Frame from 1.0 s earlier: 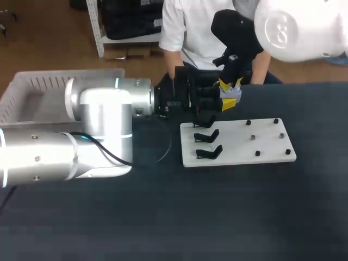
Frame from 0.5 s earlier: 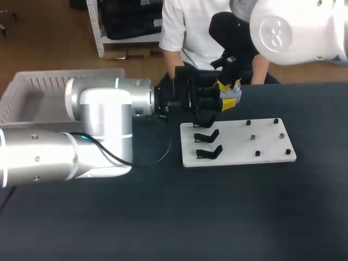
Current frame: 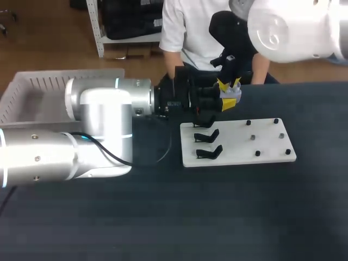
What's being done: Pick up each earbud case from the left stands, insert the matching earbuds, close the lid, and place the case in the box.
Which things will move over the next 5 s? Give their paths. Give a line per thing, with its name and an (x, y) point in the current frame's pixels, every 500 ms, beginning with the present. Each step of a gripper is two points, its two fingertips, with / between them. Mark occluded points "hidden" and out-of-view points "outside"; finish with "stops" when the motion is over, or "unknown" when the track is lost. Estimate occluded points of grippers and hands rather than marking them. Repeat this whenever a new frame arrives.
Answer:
robot's right gripper: (226, 88)/(231, 86) (226, 90)/(231, 88) (226, 92)/(231, 89) (225, 92)/(230, 89) (222, 93)/(231, 89) (223, 92)/(232, 88) (222, 83)/(233, 78) (228, 71)/(240, 65) (229, 79)/(242, 75) (230, 82)/(243, 78) (239, 80)/(257, 77)

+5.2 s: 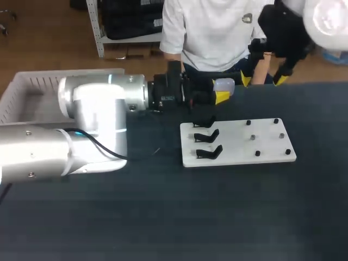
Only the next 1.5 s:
lavender earbud case: (224, 88) (166, 70) (106, 74) (82, 87)
robot's left gripper: (226, 87)/(228, 93) (167, 67)/(170, 73) (97, 73)/(101, 78) (85, 93)/(88, 97)
robot's right gripper: (248, 84)/(275, 84) (259, 96)/(291, 96) stops

